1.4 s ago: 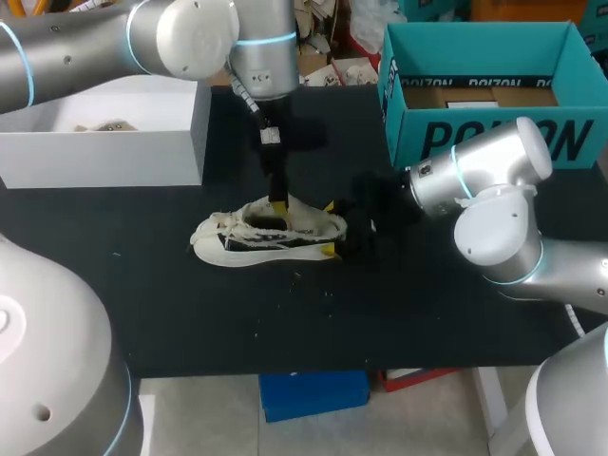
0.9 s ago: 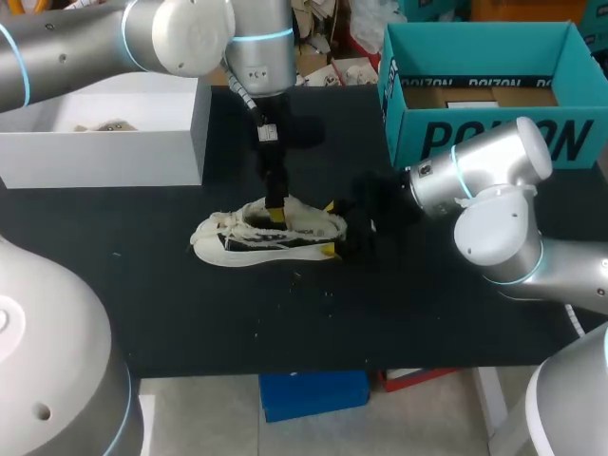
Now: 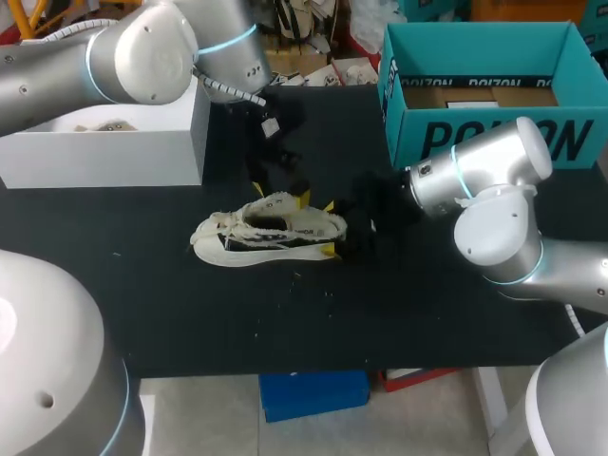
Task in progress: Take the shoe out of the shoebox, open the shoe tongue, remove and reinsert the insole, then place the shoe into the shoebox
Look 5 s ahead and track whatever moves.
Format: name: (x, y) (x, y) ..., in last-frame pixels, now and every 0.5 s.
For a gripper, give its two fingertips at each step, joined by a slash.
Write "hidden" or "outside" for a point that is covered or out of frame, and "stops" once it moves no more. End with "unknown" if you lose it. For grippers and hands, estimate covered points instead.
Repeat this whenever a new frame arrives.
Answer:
robot's left gripper: (275, 195)/(305, 205) (273, 201)/(314, 209) (267, 202)/(314, 215) (263, 209)/(307, 223) (264, 215)/(296, 229) (276, 220)/(277, 221) (278, 209)/(278, 209) (272, 206)/(276, 207) (256, 214)/(294, 222) (264, 220)/(308, 231) (256, 221)/(297, 235)

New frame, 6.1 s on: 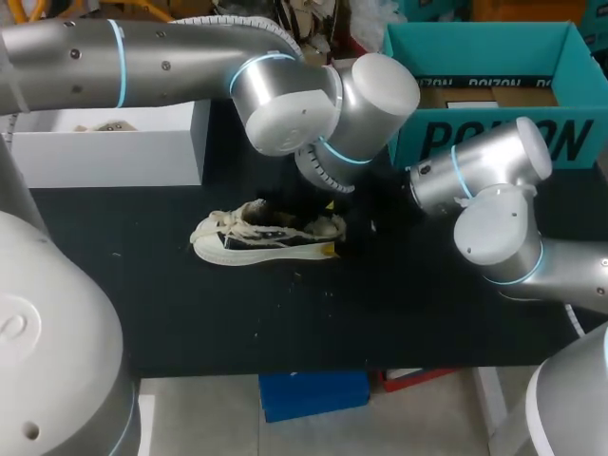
robot's left gripper: (259, 231)/(280, 237) (278, 224)/(278, 224) (283, 214)/(283, 214) (282, 201)/(282, 201) (275, 194)/(275, 194) (256, 188)/(256, 188) (222, 197)/(222, 197) (203, 206)/(203, 206) (222, 202)/(236, 200) (245, 203)/(292, 201) (262, 212)/(309, 216)

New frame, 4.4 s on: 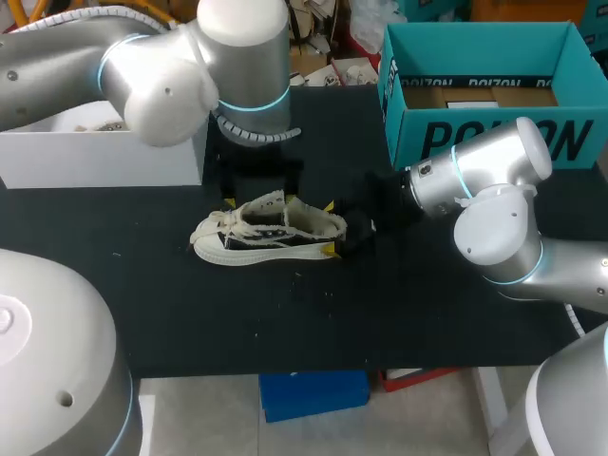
robot's left gripper: (240, 202)/(283, 199) (261, 211)/(309, 214) (256, 220)/(301, 228) (267, 225)/(279, 228) (276, 215)/(278, 215) (258, 200)/(259, 200) (228, 206)/(229, 206) (216, 215)/(218, 215) (214, 216)/(217, 216) (225, 192)/(262, 198) (271, 184)/(280, 189)

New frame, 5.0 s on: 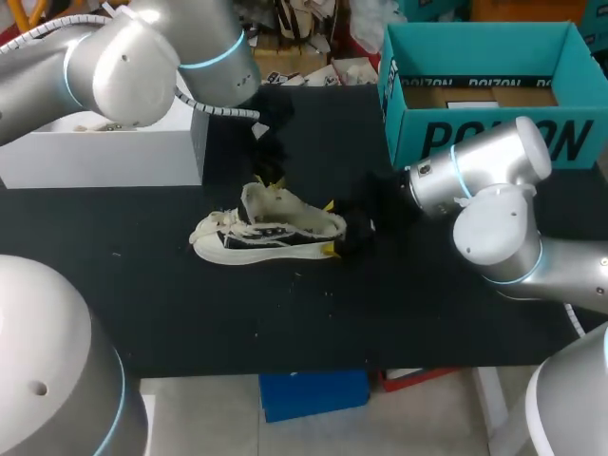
robot's left gripper: (271, 184)/(280, 189) (288, 188)/(288, 188) (288, 204)/(288, 204) (286, 218)/(286, 218) (280, 235)/(280, 235) (280, 238)/(280, 238) (280, 237)/(280, 237) (283, 245)/(283, 245) (284, 253)/(284, 253) stops

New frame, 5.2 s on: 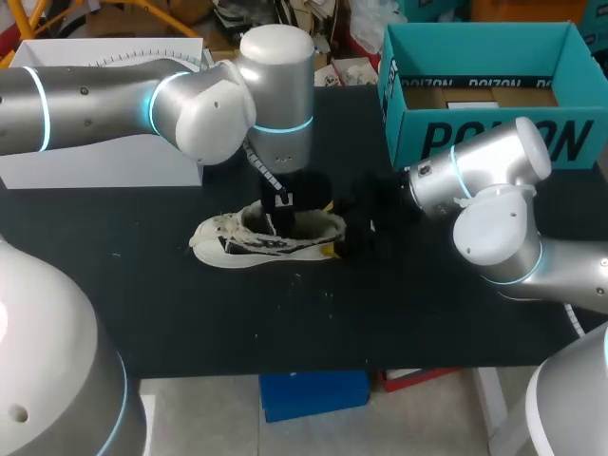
robot's left gripper: (282, 250)/(284, 257) (278, 240)/(283, 261) (274, 235)/(278, 256) (270, 233)/(274, 252) (272, 242)/(273, 247) (272, 244)/(273, 246) (274, 237)/(274, 238) (267, 227)/(267, 229) (264, 223)/(265, 224) (279, 223)/(281, 242) (282, 221)/(286, 254)

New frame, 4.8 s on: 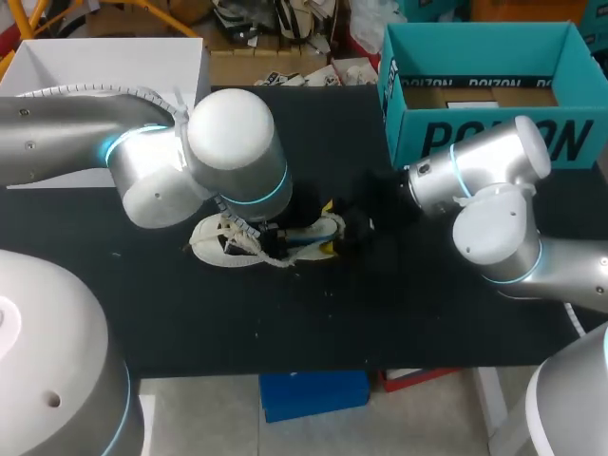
blue insole: (275, 237) (275, 237) (276, 236) (277, 235) (278, 233) (279, 226) (282, 207) (284, 188) (285, 183) (288, 169) (291, 152)
robot's left gripper: (281, 220)/(284, 255) (286, 223)/(290, 251) (301, 222)/(304, 246) (309, 232)/(310, 236) (308, 229)/(309, 231) (303, 223)/(304, 224) (302, 197)/(302, 198) (304, 174)/(304, 175) (290, 152)/(289, 153) (292, 144)/(291, 145) (287, 118)/(286, 119)

